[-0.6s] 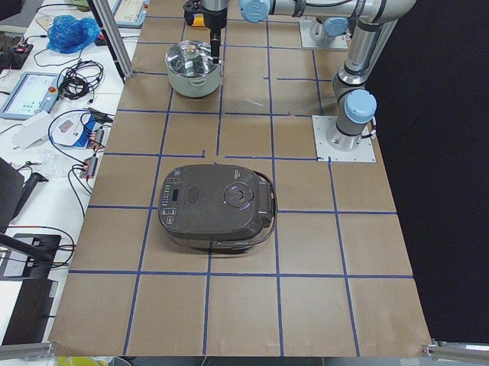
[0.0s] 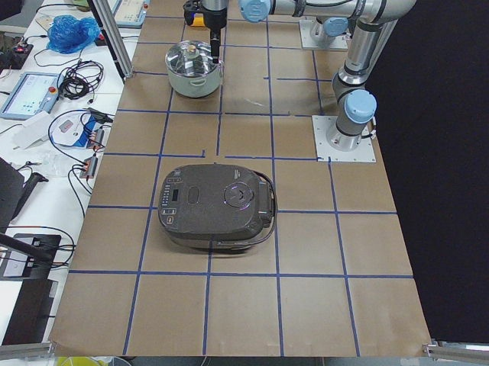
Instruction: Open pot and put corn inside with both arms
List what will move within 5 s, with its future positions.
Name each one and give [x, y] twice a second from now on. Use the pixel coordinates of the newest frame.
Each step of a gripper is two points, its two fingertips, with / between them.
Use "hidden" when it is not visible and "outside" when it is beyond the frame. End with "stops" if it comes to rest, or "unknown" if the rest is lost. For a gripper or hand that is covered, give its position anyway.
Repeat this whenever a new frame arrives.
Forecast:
glass pot lid: [192, 58] [192, 58] [192, 58] [192, 58] [192, 58] [192, 57] [192, 56] [192, 55] [187, 65] [180, 80] [178, 108]
yellow corn cob: [197, 21] [197, 21] [197, 21] [197, 21] hidden hidden hidden hidden hidden hidden [190, 59]
left gripper: [215, 63]/[215, 58] [210, 61]/[210, 56] [204, 59]/[204, 54] [183, 47]/[184, 41] [180, 52]/[181, 46] [182, 53]/[182, 47] [184, 53]/[185, 48] [186, 53]/[187, 48] [182, 62]/[183, 58] [175, 77]/[176, 72] [173, 106]/[174, 101]

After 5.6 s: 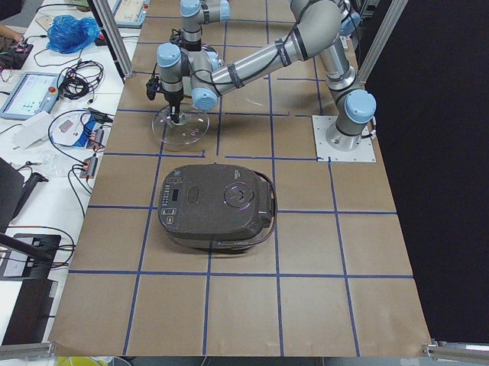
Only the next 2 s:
left gripper: [176, 123]/[176, 118] [175, 124]/[175, 118] [186, 108]/[187, 100] [204, 81]/[204, 75] [213, 68]/[213, 62]
right gripper: [195, 72]/[195, 66] [196, 57]/[196, 51] outside outside outside

